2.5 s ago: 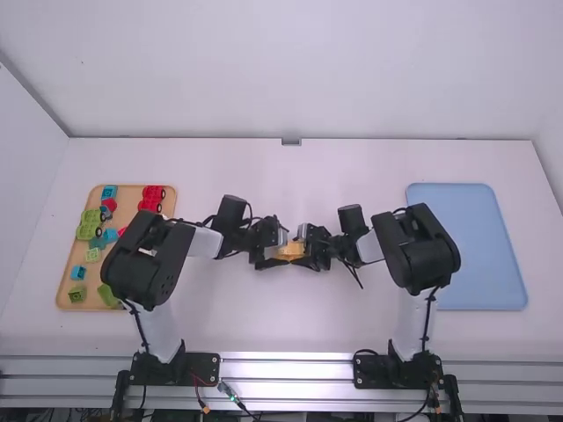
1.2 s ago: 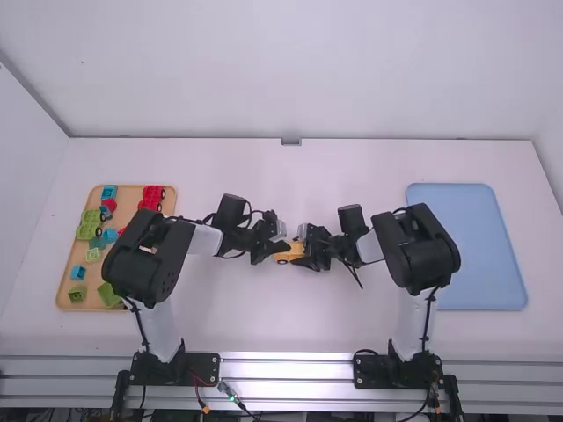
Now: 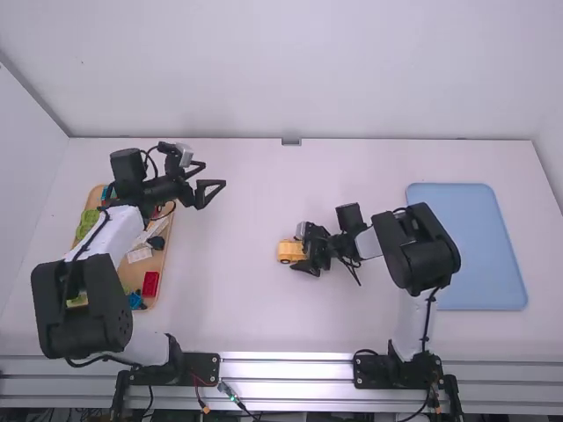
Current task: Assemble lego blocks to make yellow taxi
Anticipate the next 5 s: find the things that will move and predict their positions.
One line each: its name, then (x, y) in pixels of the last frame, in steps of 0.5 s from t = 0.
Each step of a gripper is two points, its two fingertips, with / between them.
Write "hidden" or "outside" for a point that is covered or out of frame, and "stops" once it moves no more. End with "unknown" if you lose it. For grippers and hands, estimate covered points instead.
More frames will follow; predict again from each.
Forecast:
yellow lego roof brick: (145, 222) (145, 222) (145, 222) (145, 222) (145, 222) (146, 223) (147, 225) (148, 226) (146, 217) (167, 209) (215, 221)
robot's left gripper: (208, 164)/(227, 183) (186, 174)/(210, 180) (160, 197)/(191, 191) (129, 194)/(163, 181) (127, 215)/(154, 200) (137, 222)/(151, 212) (142, 226)/(152, 219) (144, 226)/(152, 220) (136, 214)/(144, 209) (160, 198)/(170, 196) (217, 226)/(222, 233)
robot's right gripper: (292, 266)/(295, 239) (299, 268)/(304, 238) (309, 235)/(322, 202) (308, 228)/(322, 195) stops

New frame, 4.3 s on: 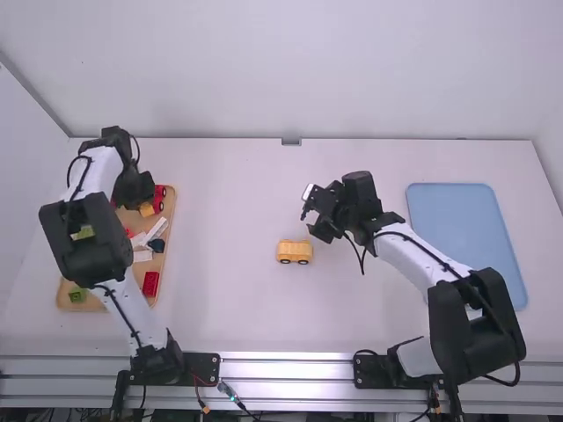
yellow lego roof brick: (145, 207) (199, 210) (239, 237) (254, 251) stops
robot's left gripper: (140, 208)/(150, 204) (197, 203)/(206, 206) (241, 238)/(241, 248) (252, 252)/(251, 261) (254, 237)/(253, 268) (244, 226)/(250, 257) (257, 216)/(257, 247) (252, 230)/(256, 262) (253, 232)/(258, 261) (255, 243)/(256, 255) (255, 243)/(256, 254)

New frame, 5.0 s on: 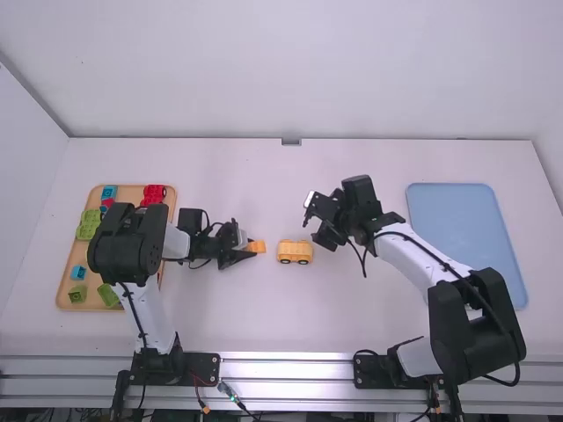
yellow lego roof brick: (255, 247) (259, 234) (269, 234) (281, 242) (287, 246) (291, 247) stops
robot's left gripper: (255, 243)/(256, 254) (258, 230)/(260, 240) (269, 230)/(270, 240) (281, 238)/(281, 248) (286, 242)/(286, 251) (291, 244)/(291, 254) (292, 242)/(292, 252) (292, 245)/(292, 255) stops
robot's right gripper: (312, 233)/(326, 201) (310, 242)/(320, 208) (299, 266)/(305, 233) (293, 264)/(297, 233) (295, 264)/(298, 239) (296, 262)/(298, 243) stops

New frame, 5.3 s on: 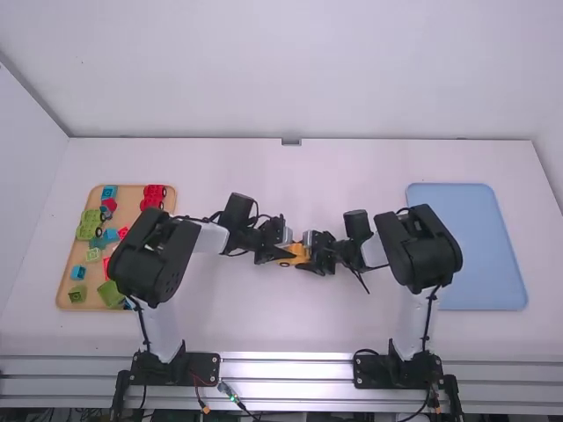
yellow lego car body with wheels: (293, 254) (294, 254) (293, 254) (293, 255) (299, 245) (306, 233) (313, 222) (404, 222) (458, 229) (457, 248) (456, 263)
yellow lego roof brick: (294, 250) (295, 251) (295, 251) (295, 251) (300, 241) (306, 228) (312, 215) (404, 216) (460, 225) (461, 245) (462, 260)
robot's left gripper: (295, 247)/(294, 257) (296, 248)/(295, 257) (296, 248)/(296, 262) (297, 249)/(297, 260) (293, 246)/(293, 262) (256, 205)/(264, 238) (227, 189)/(241, 219) (220, 178)/(239, 206) (211, 176)/(235, 198) (211, 177)/(235, 197) (212, 187)/(239, 201)
robot's right gripper: (295, 265)/(297, 245) (296, 265)/(297, 245) (295, 265)/(296, 246) (295, 266)/(296, 246) (294, 266)/(296, 247) (294, 266)/(296, 247) (311, 233)/(318, 216) (397, 217)/(416, 210) (449, 239)/(472, 244) (447, 248)/(482, 261) (447, 224)/(486, 239)

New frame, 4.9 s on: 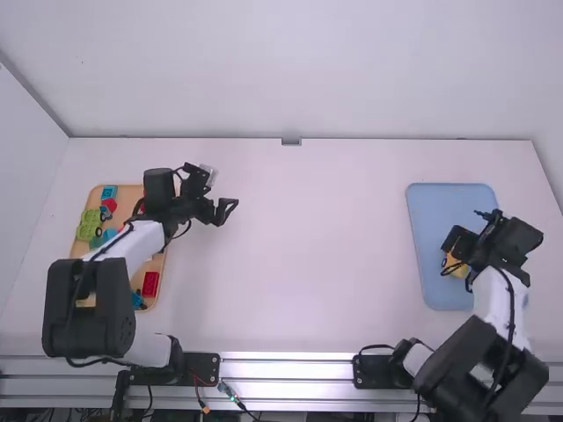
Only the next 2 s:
robot's left gripper: (212, 187)/(237, 202) (210, 165)/(244, 187) (177, 177)/(210, 186) (171, 215)/(191, 216) (182, 245)/(188, 245)
robot's right gripper: (452, 236)/(489, 253) (402, 196)/(445, 196) (391, 193)/(428, 192) (399, 220)/(420, 220) (397, 244)/(404, 244)

